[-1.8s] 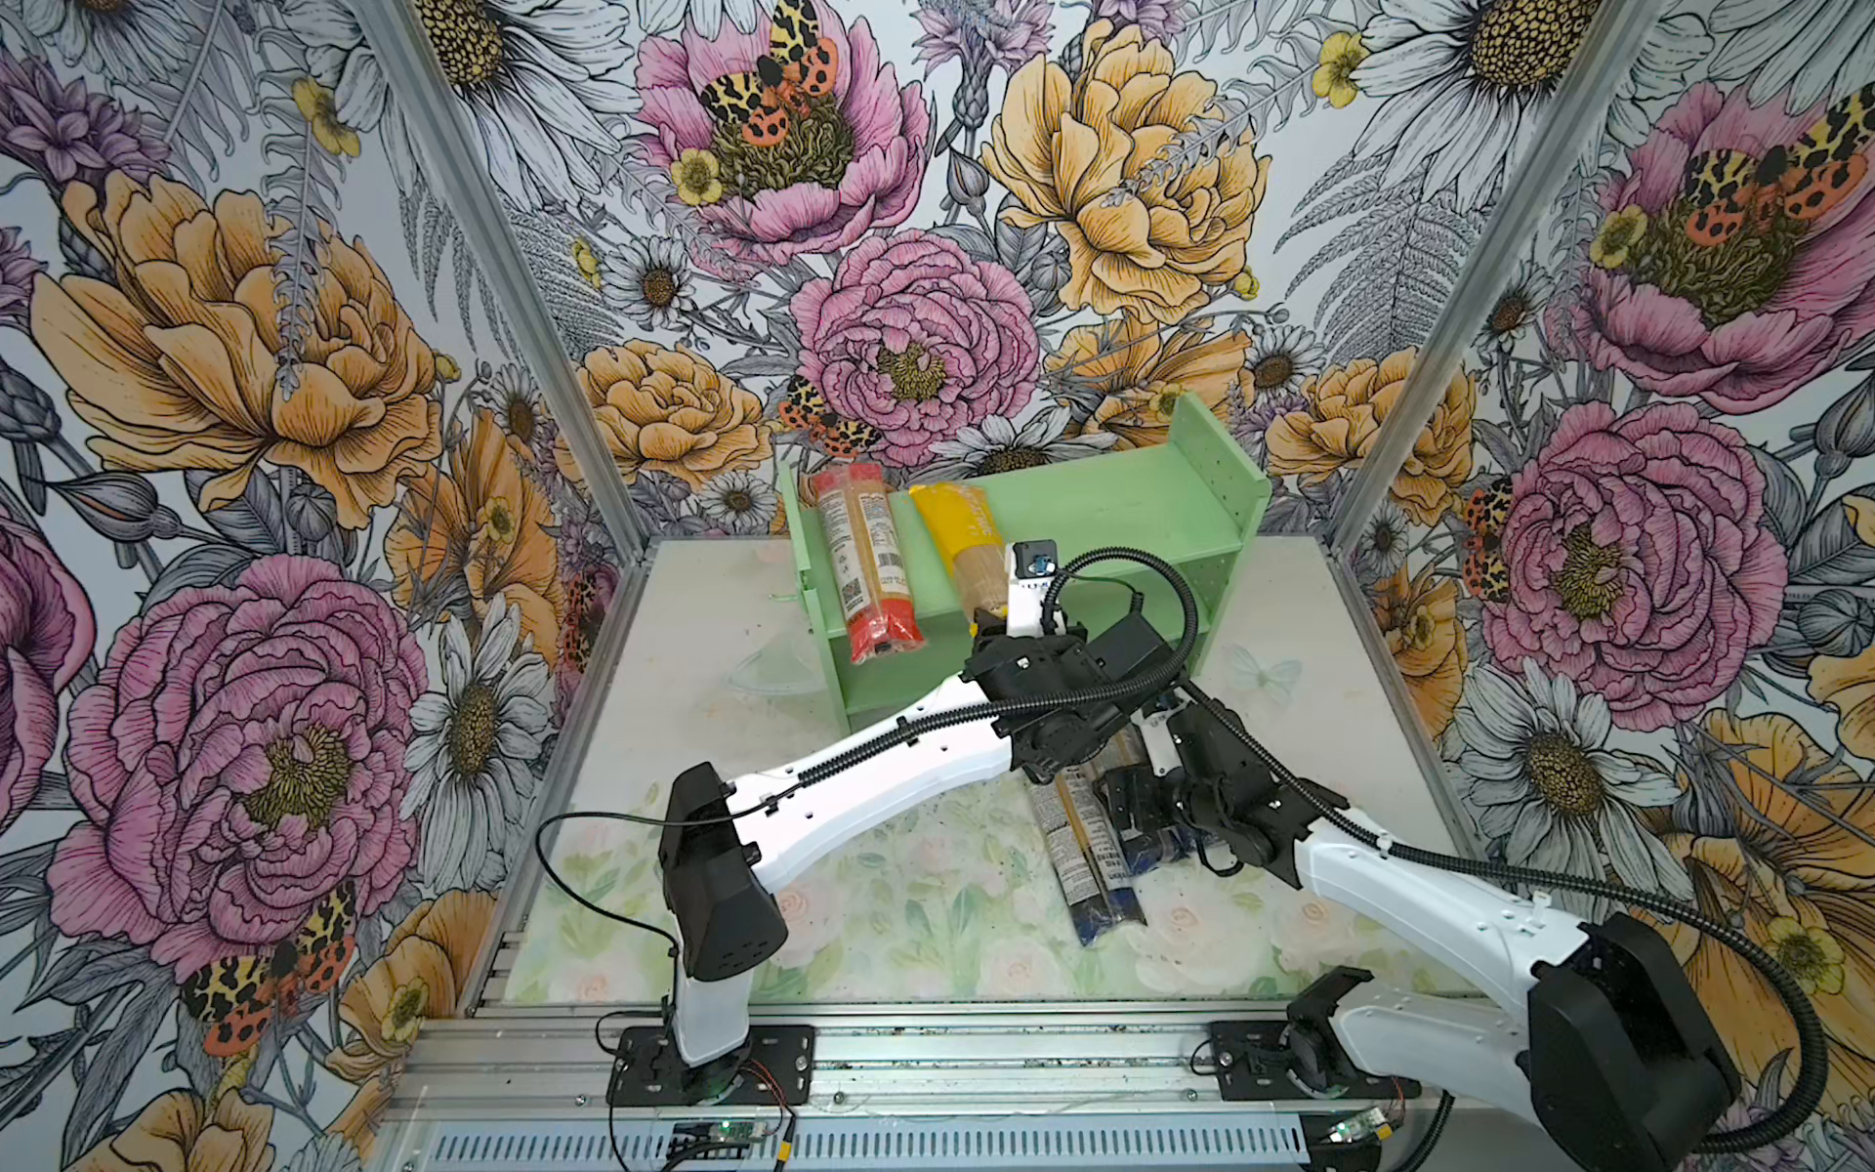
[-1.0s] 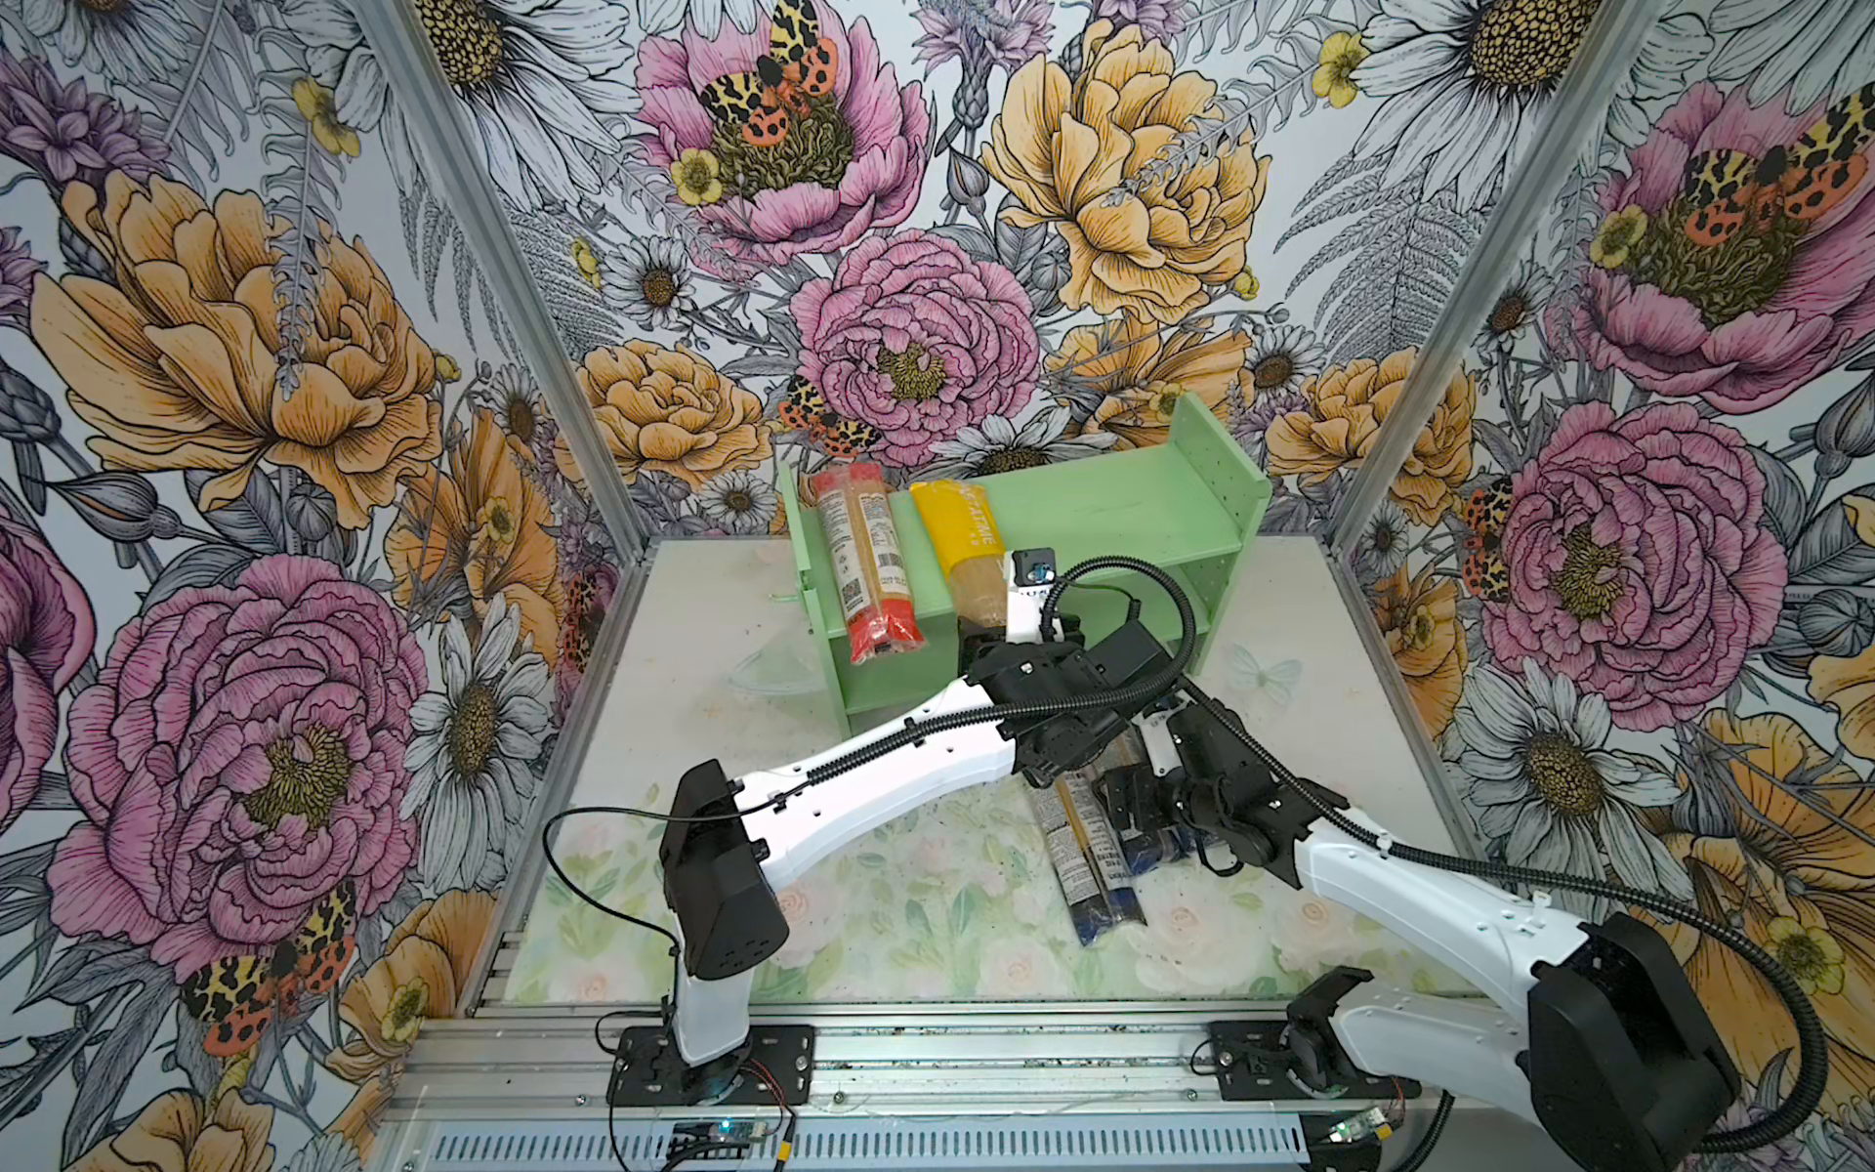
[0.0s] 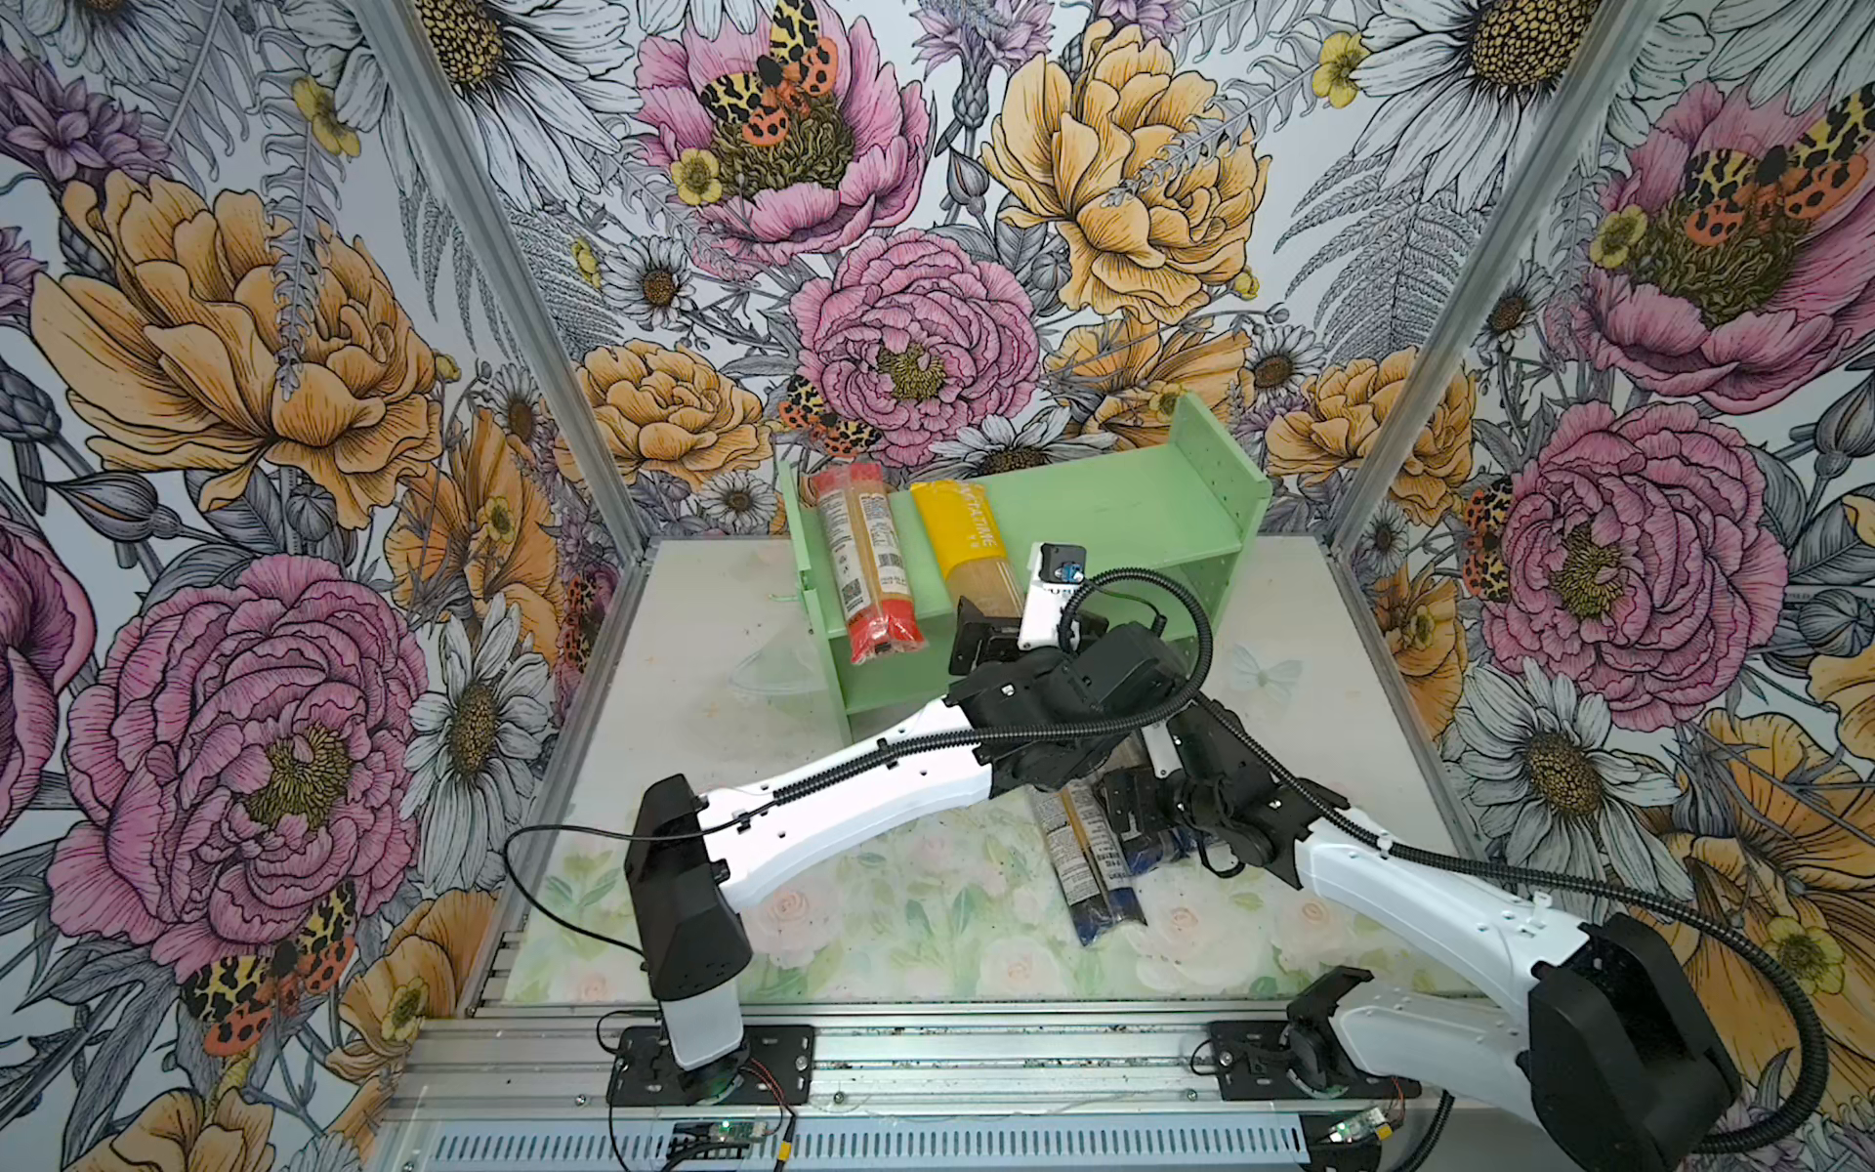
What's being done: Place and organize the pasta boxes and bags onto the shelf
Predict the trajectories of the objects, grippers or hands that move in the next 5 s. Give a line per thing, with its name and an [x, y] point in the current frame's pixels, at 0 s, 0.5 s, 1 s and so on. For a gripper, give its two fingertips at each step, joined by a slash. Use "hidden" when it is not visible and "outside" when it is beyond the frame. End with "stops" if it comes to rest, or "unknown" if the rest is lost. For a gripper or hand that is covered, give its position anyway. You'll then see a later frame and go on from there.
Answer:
robot's left gripper: [965, 601]/[1055, 606] [947, 580]/[1045, 585] [956, 600]/[1047, 623] [962, 607]/[1046, 636] [884, 644]/[967, 666] [844, 655]/[928, 671] [868, 668]/[950, 690] [867, 684]/[950, 709] [858, 733]/[938, 761] stops
robot's right gripper: [1095, 790]/[1160, 775] [1097, 781]/[1163, 767] [1097, 779]/[1165, 765] [1102, 791]/[1171, 780] [1100, 812]/[1169, 799] [1096, 815]/[1164, 800] [1091, 807]/[1158, 792] [1064, 723]/[1129, 709] [1021, 658]/[1086, 649] [1017, 539]/[1099, 532] [1071, 546]/[1156, 529]

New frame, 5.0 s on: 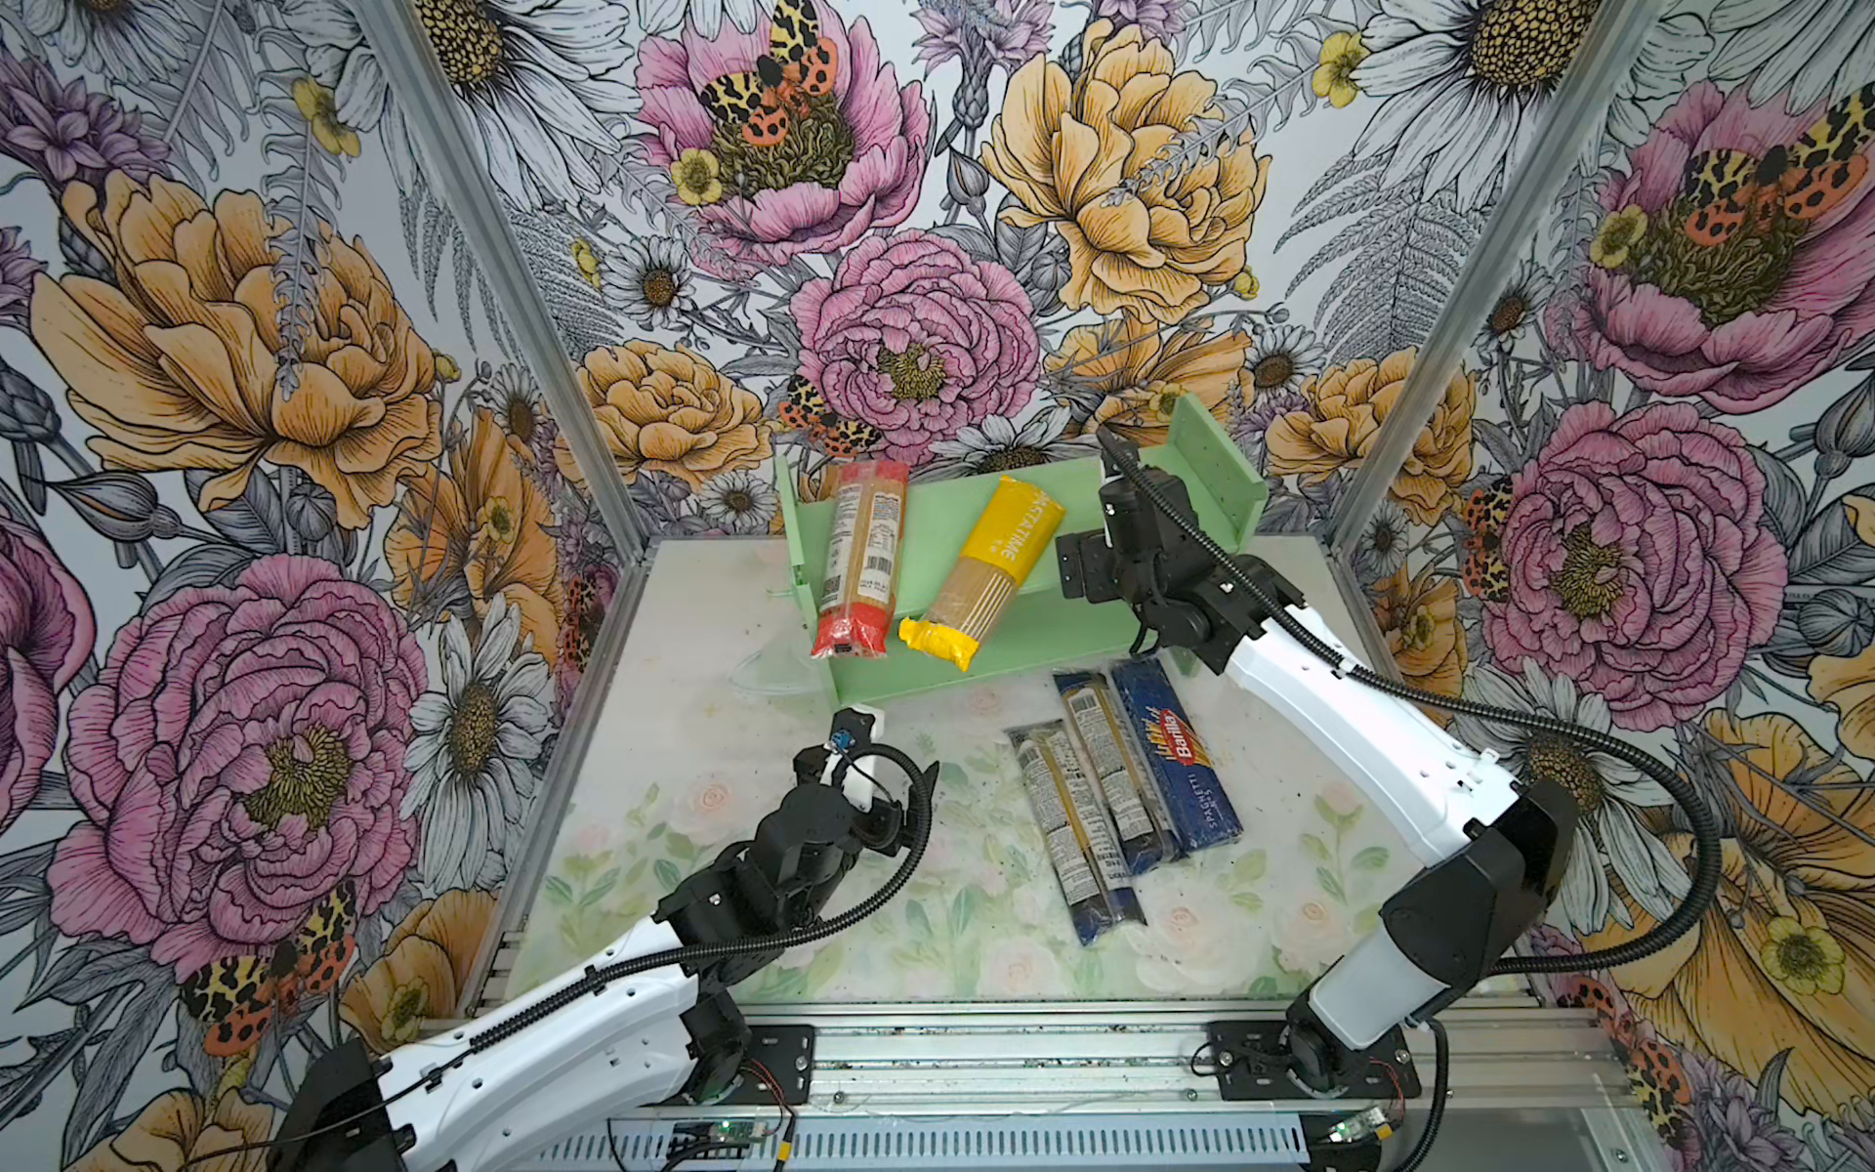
robot's left gripper: [857, 739]/[937, 767] [860, 742]/[938, 771] [859, 745]/[937, 773] [859, 749]/[937, 778] [863, 752]/[940, 780] [876, 756]/[951, 789] [878, 765]/[952, 797] [876, 773]/[950, 807] [873, 778]/[946, 812] [868, 780]/[942, 813] [834, 773]/[911, 795]
robot's right gripper: [1071, 546]/[1156, 529] [1063, 546]/[1145, 526] [1040, 527]/[1119, 507] [1021, 513]/[1098, 493] [1055, 523]/[1137, 499] [1042, 642]/[1122, 599] [1012, 704]/[1087, 656] [1006, 677]/[1084, 631] [1008, 645]/[1090, 604] [1020, 625]/[1102, 587] [1081, 658]/[1164, 616]

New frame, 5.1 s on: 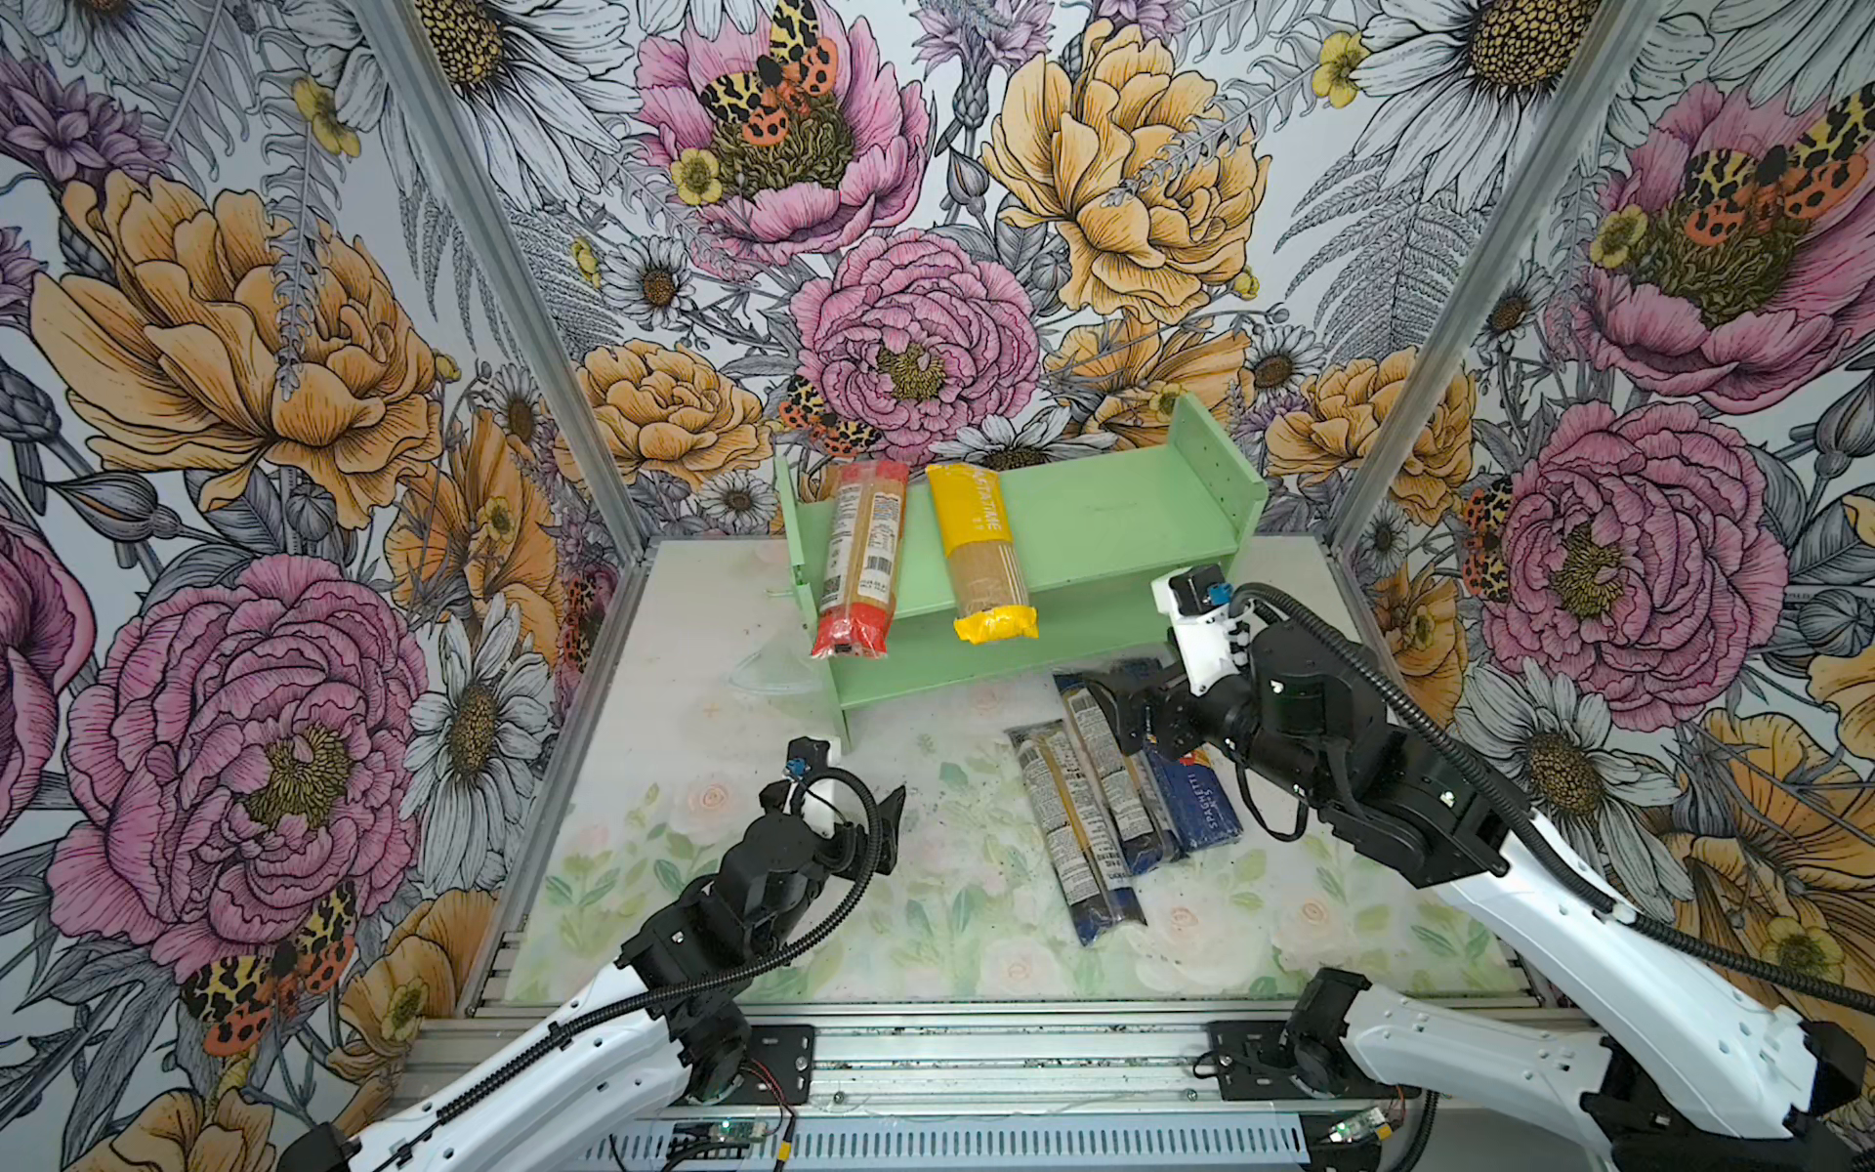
clear spaghetti bag with one blue end: [1075, 832] [1075, 832] [1075, 832] [1075, 832] [1072, 829] [1071, 829] [1067, 826] [1062, 836] [1083, 833] [1111, 827] [1137, 812]
robot's right gripper: [1087, 677]/[1167, 636] [1067, 792]/[1138, 756] [1065, 872]/[1133, 845] [1056, 907]/[1124, 881] [1052, 895]/[1122, 869] [1052, 880]/[1123, 857] [1049, 865]/[1101, 847] [1053, 864]/[1079, 856] [1085, 874]/[1111, 867] [1105, 857]/[1131, 851] [1135, 833]/[1162, 827]

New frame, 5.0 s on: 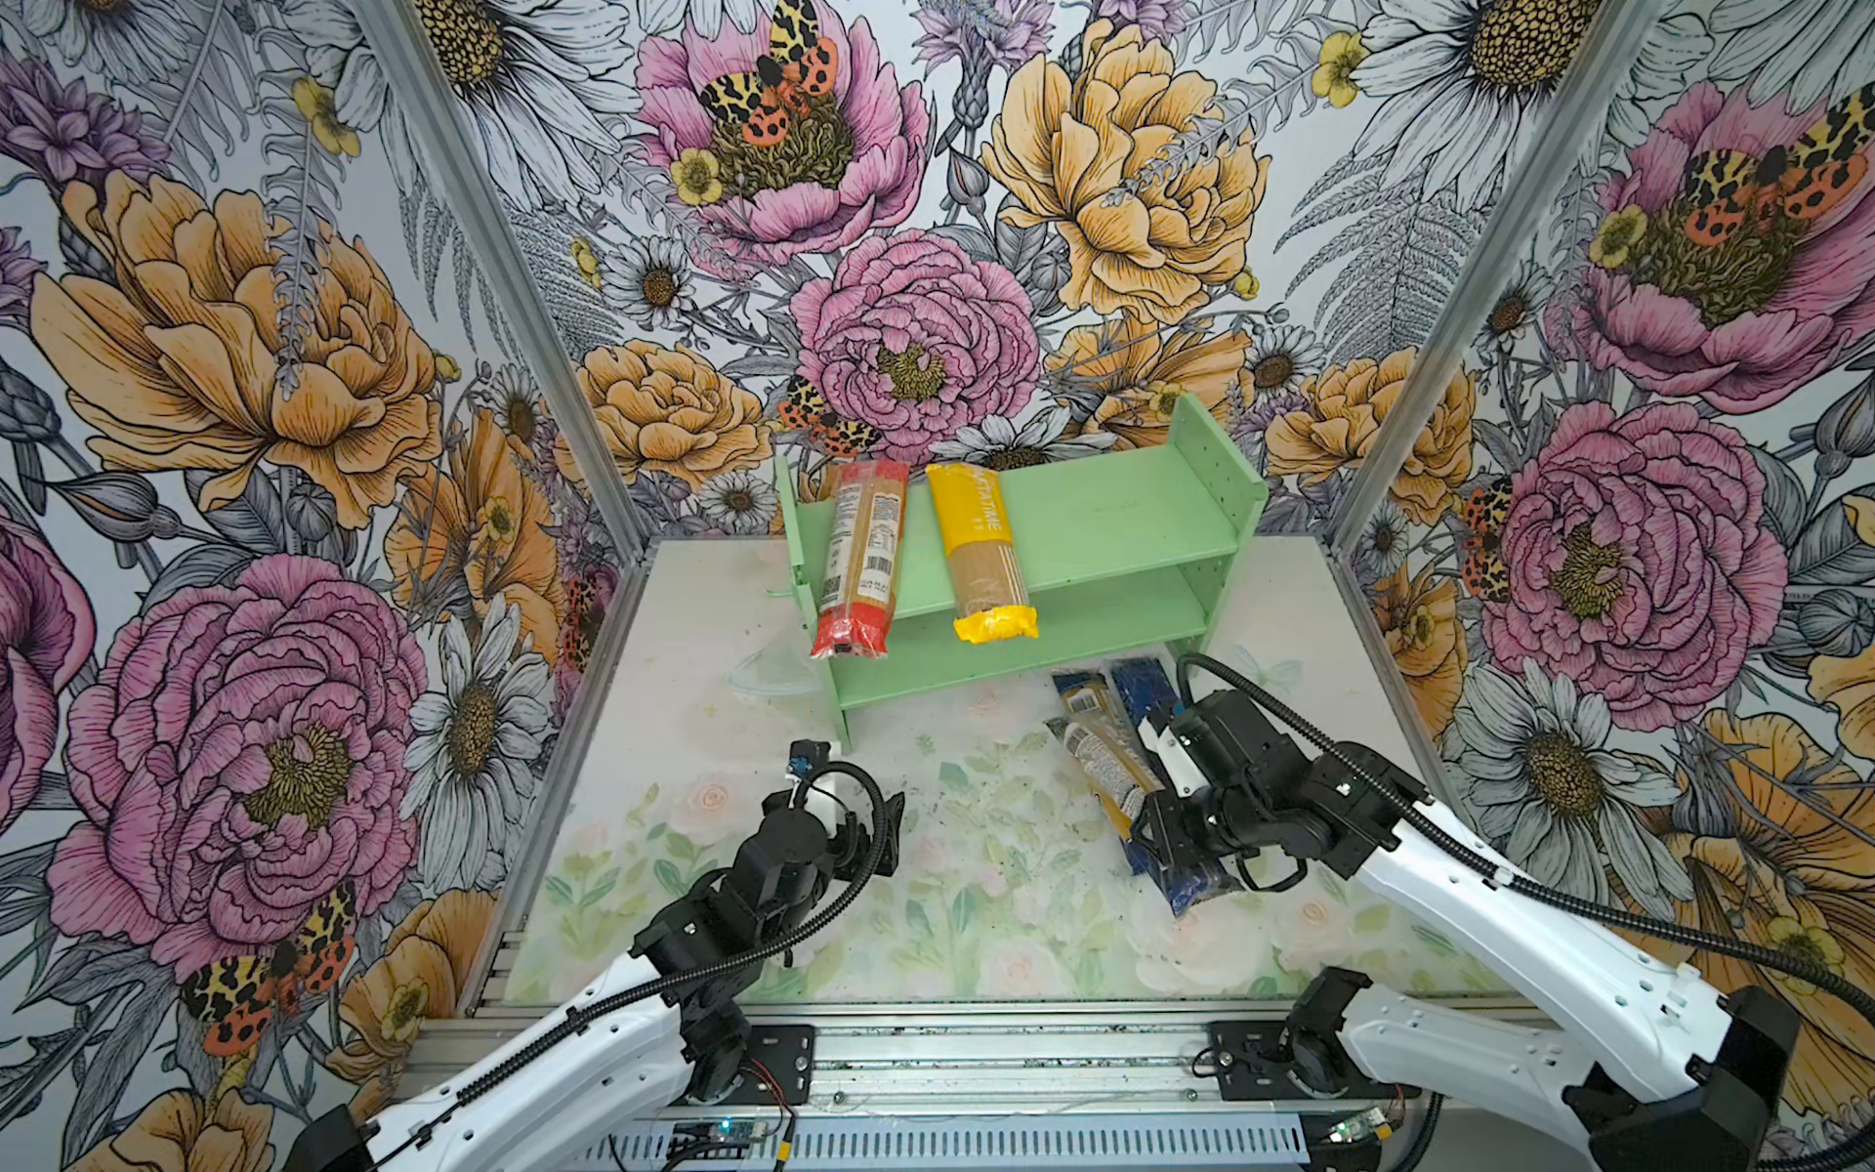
clear spaghetti bag with one blue end: [1137, 812] [1207, 791] [1242, 744] [1230, 653] [1213, 551] [1155, 493] [1121, 482] [1116, 491] stops
robot's right gripper: [1135, 833]/[1162, 827] [1198, 814]/[1228, 807] [1239, 767]/[1272, 759] [1245, 675]/[1279, 667] [1209, 577]/[1242, 570] [1150, 519]/[1180, 514] [1116, 509]/[1144, 505] [1106, 516]/[1133, 512] stops

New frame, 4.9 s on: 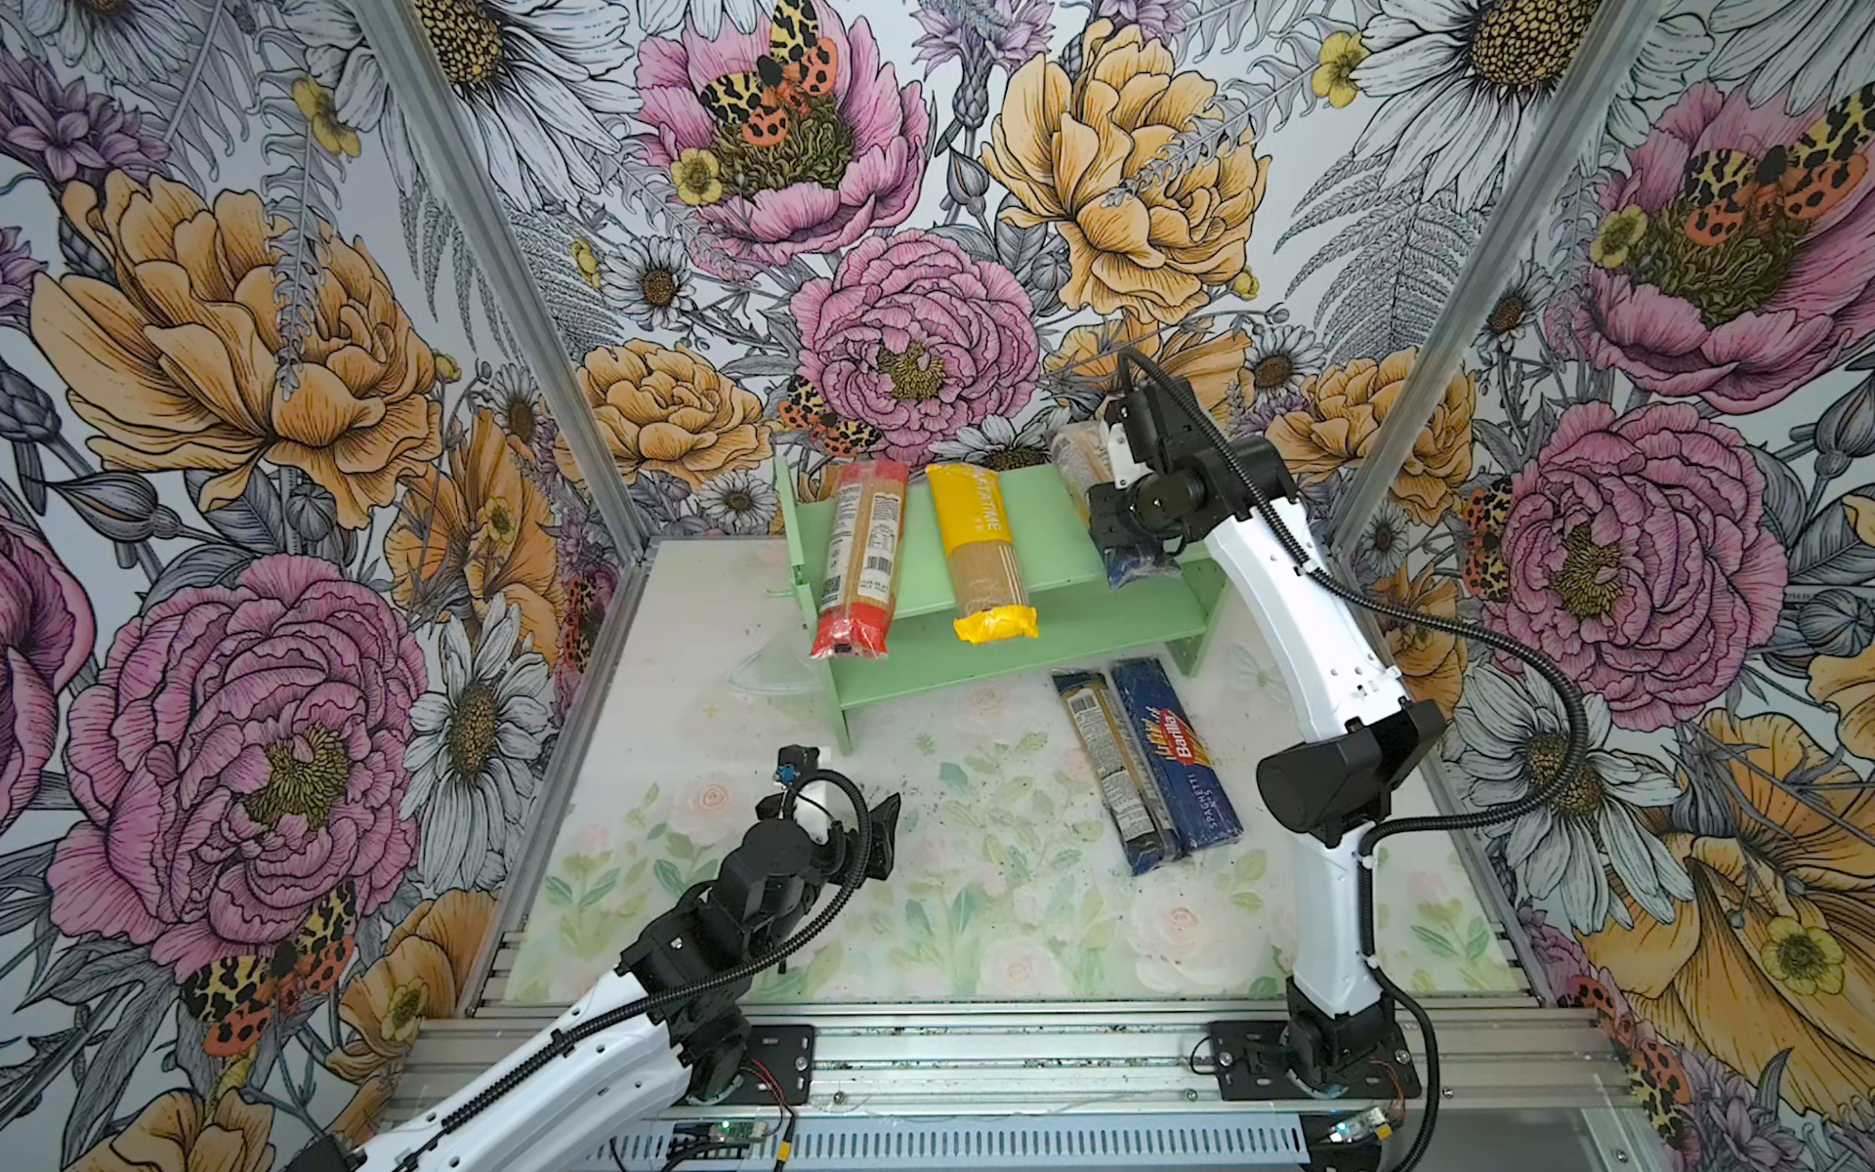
robot's right gripper: [1097, 521]/[1134, 514] [1094, 513]/[1154, 498] [1131, 512]/[1203, 490] [1162, 661]/[1235, 636] [1190, 732]/[1265, 713] [1176, 734]/[1249, 716] [1143, 802]/[1211, 788] [1119, 825]/[1185, 822] [1115, 836]/[1181, 836] [1106, 836]/[1171, 835] [1082, 824]/[1141, 820]

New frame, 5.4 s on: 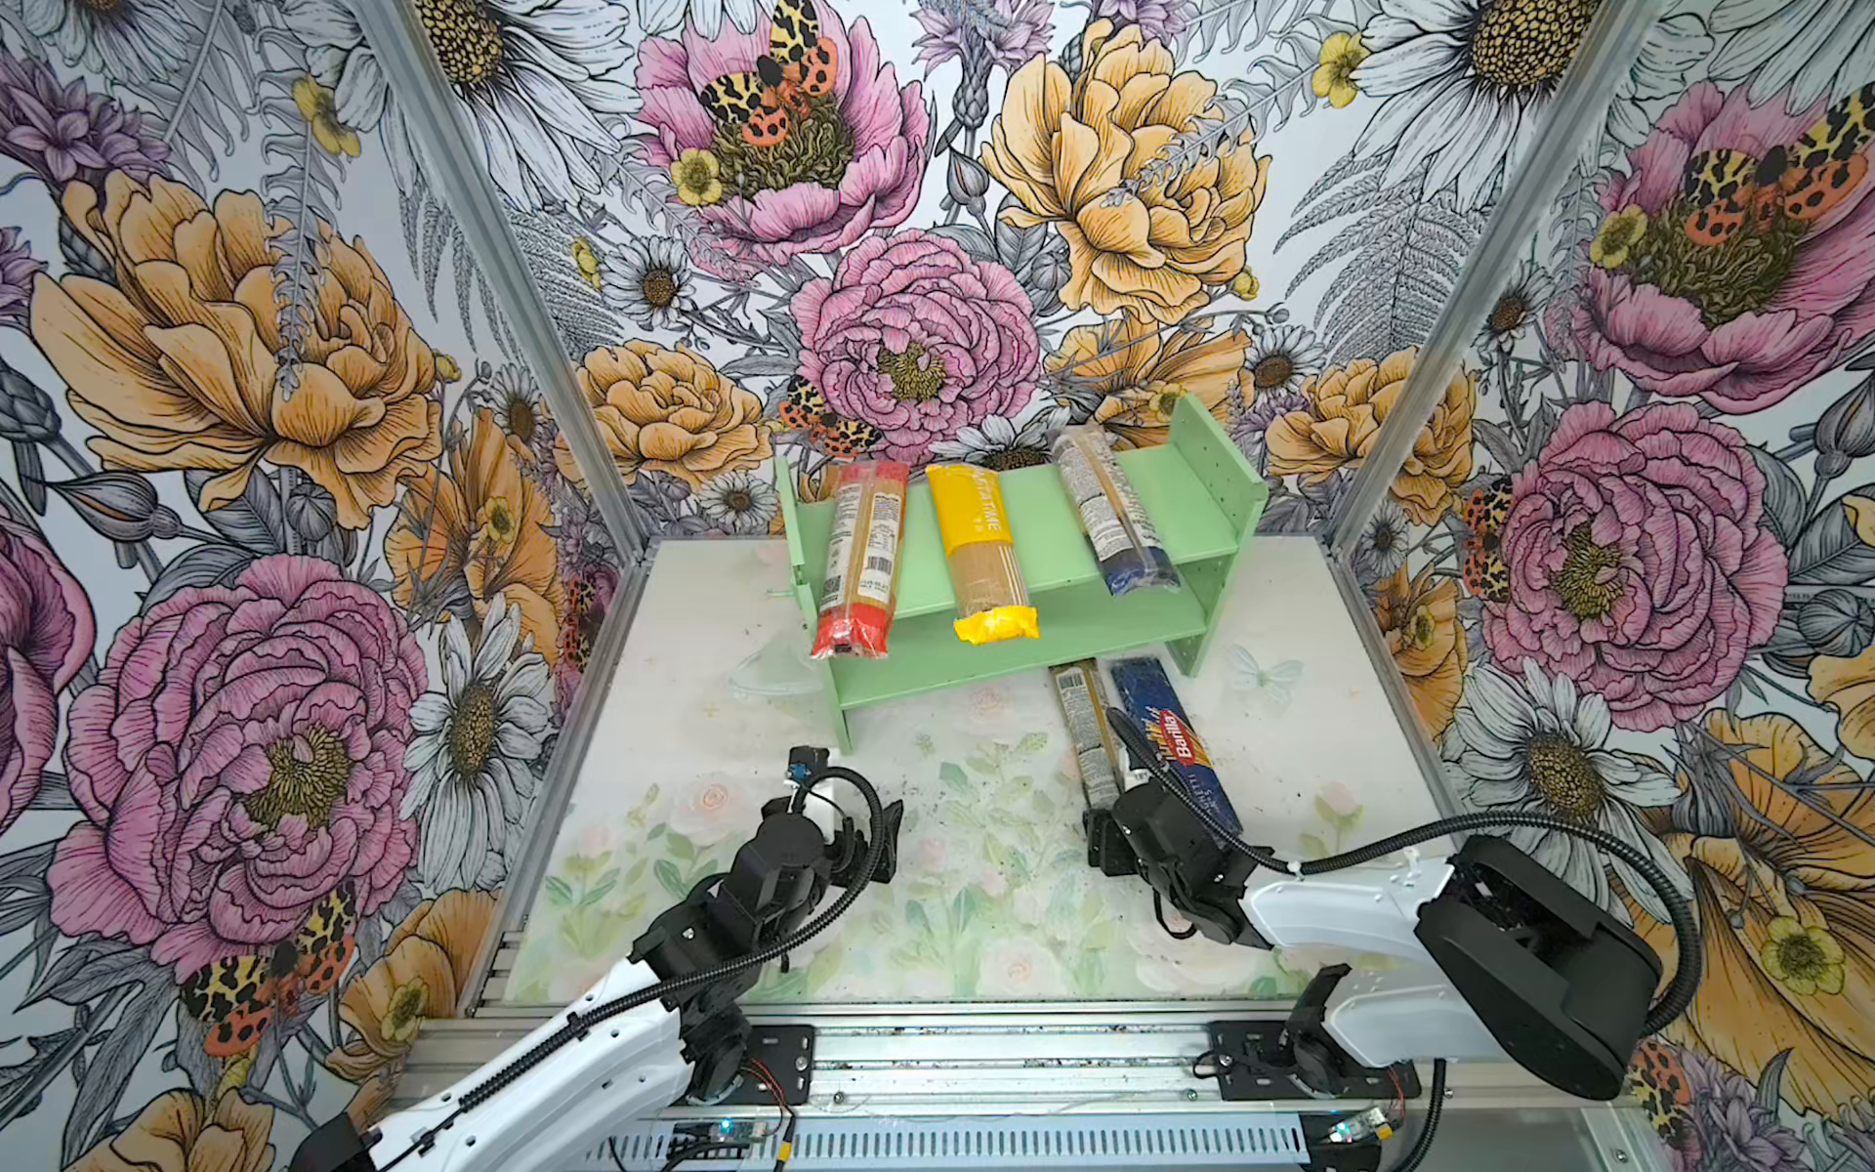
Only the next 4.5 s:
spaghetti bag with two dark blue ends: [1099, 765] [1099, 765] [1096, 765] [1085, 773] [1076, 782] [1064, 782] [1056, 782] [1058, 779] stops
robot's right gripper: [1085, 820]/[1137, 816] [1095, 820]/[1131, 817] [1097, 816]/[1119, 814] [1100, 841]/[1121, 838] [1097, 856]/[1114, 853] [1093, 847]/[1108, 847] [1090, 843]/[1102, 846] [1096, 833]/[1105, 837] [1105, 823]/[1111, 829] [1111, 820]/[1115, 828]

